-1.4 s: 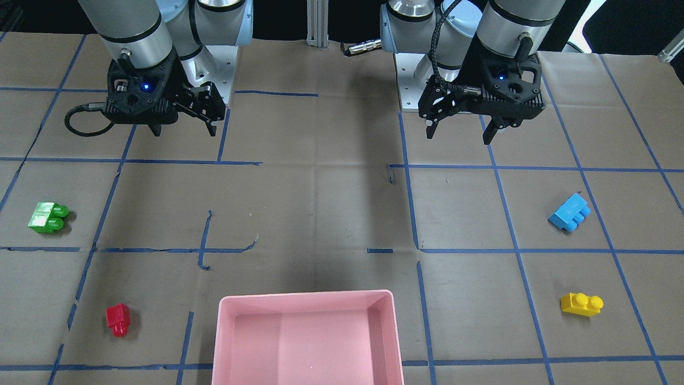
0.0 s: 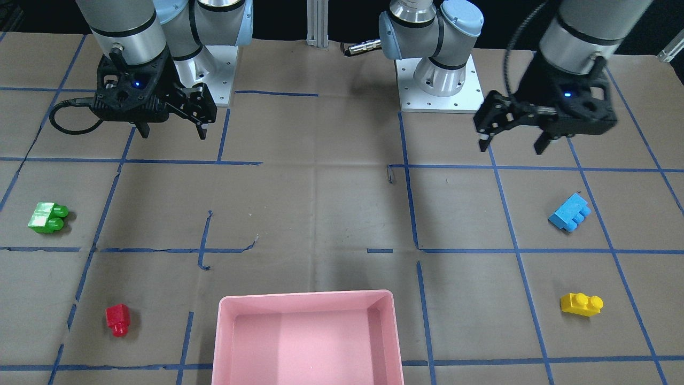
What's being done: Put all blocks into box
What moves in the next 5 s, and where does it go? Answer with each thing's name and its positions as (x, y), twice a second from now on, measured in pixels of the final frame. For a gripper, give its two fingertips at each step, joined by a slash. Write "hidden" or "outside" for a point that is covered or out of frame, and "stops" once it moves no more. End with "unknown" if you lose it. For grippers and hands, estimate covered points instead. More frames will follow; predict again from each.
green block: (48, 218) (48, 218) (48, 218) (48, 218) (48, 218) (48, 218) (48, 218) (48, 218) (48, 218) (47, 219) (34, 215)
robot's left gripper: (532, 153)/(482, 150) (646, 148)/(599, 145) (672, 138)/(627, 131) (654, 154)/(610, 134) (630, 176)/(596, 144) (614, 208)/(584, 177) (595, 227)/(566, 200) (584, 222)/(557, 196) (581, 222)/(554, 197) stops
robot's right gripper: (203, 137)/(152, 136) (202, 139)/(150, 137) (190, 139)/(138, 140) (101, 139)/(45, 144) (38, 164)/outside (49, 192)/(1, 196) (56, 209)/(11, 210) (59, 216)/(17, 215) (66, 218)/(26, 217) (67, 218)/(33, 218) (58, 216)/(31, 216)

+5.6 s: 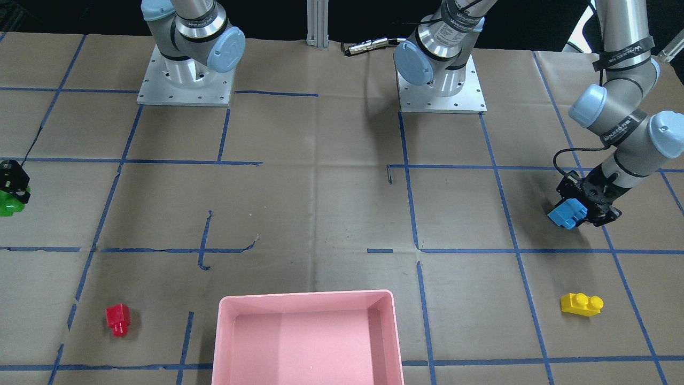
green block: (7, 202) (88, 246) (169, 290) (250, 335) (275, 362) (283, 375) stops
blue block: (569, 213) (573, 210) (578, 208) (583, 206) (532, 257) (460, 302) (408, 319) hidden hidden hidden (366, 354)
robot's left gripper: (578, 222)/(560, 206) (613, 221)/(589, 205) (643, 200)/(613, 187) (610, 209)/(579, 201) (554, 262)/(521, 259) (483, 313)/(448, 314) (392, 329)/(358, 332) (357, 339)/(326, 342) (376, 339)/(326, 344) (432, 317)/(374, 322) (541, 293)/(483, 289)
robot's right gripper: (28, 201)/outside (93, 221)/(57, 227) (220, 263)/(185, 274) (282, 332)/(247, 348) (296, 342)/(245, 368) (252, 329)/(195, 350) (149, 283)/(92, 291) (135, 296)/(85, 304) (151, 319)/(106, 332) (140, 318)/(95, 330) (141, 309)/(100, 319)

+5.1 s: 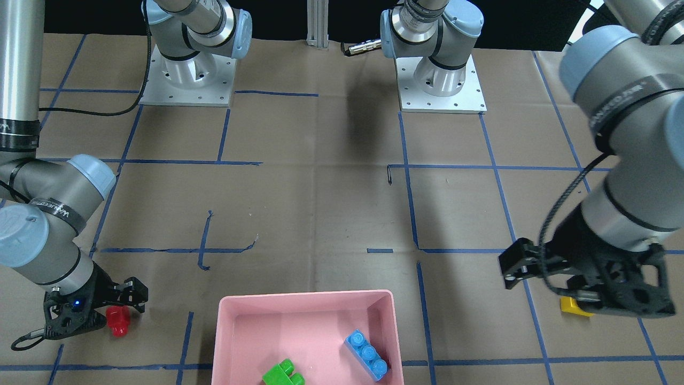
red block: (118, 319) (116, 320) (115, 321) (130, 324) (209, 333) (287, 342) (335, 348) stops
robot's left gripper: (560, 291)/(502, 286) (651, 280)/(597, 276) (669, 290)/(614, 270) (666, 300)/(625, 259) (623, 302)/(602, 257) (603, 310)/(589, 268) (590, 314)/(578, 273) (582, 319)/(572, 280) (577, 318)/(569, 282) (576, 311)/(571, 291) (600, 320)/(595, 305)
robot's right gripper: (141, 308)/(101, 319) (134, 305)/(108, 311) (110, 304)/(92, 308) (143, 306)/(123, 311) (283, 331)/(264, 336) (333, 332)/(292, 343) (320, 324)/(270, 335) (243, 258)/(186, 268) (228, 165)/(170, 169) (231, 129)/(180, 131) (230, 125)/(178, 126)

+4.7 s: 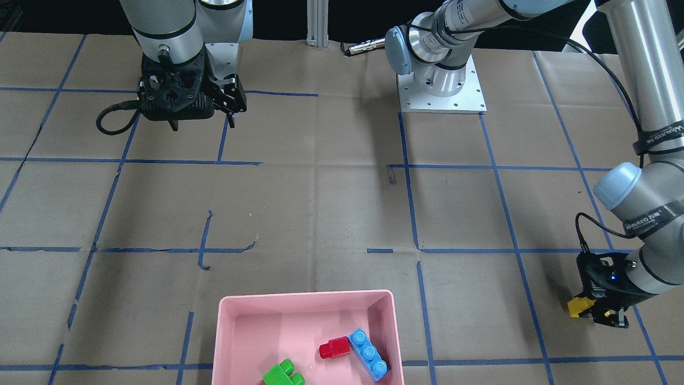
yellow block: (586, 306) (559, 302) (531, 298) (493, 299) (406, 319) (344, 327) (316, 326) (295, 334) (281, 339) stops
robot's left gripper: (583, 313)/(579, 299) (613, 312)/(604, 297) (579, 298)/(564, 283) (495, 303)/(476, 294) (392, 323)/(373, 320) (364, 343)/(345, 342) (384, 345)/(335, 342) (467, 279)/(409, 278) (500, 192)/(448, 190) (496, 159)/(445, 157) (494, 157)/(442, 155)
robot's right gripper: (231, 126)/(180, 128) (229, 125)/(177, 126) (225, 128)/(173, 127) (218, 131)/(167, 128) (218, 131)/(166, 129) (218, 136)/(167, 134) (213, 134)/(161, 131) stops

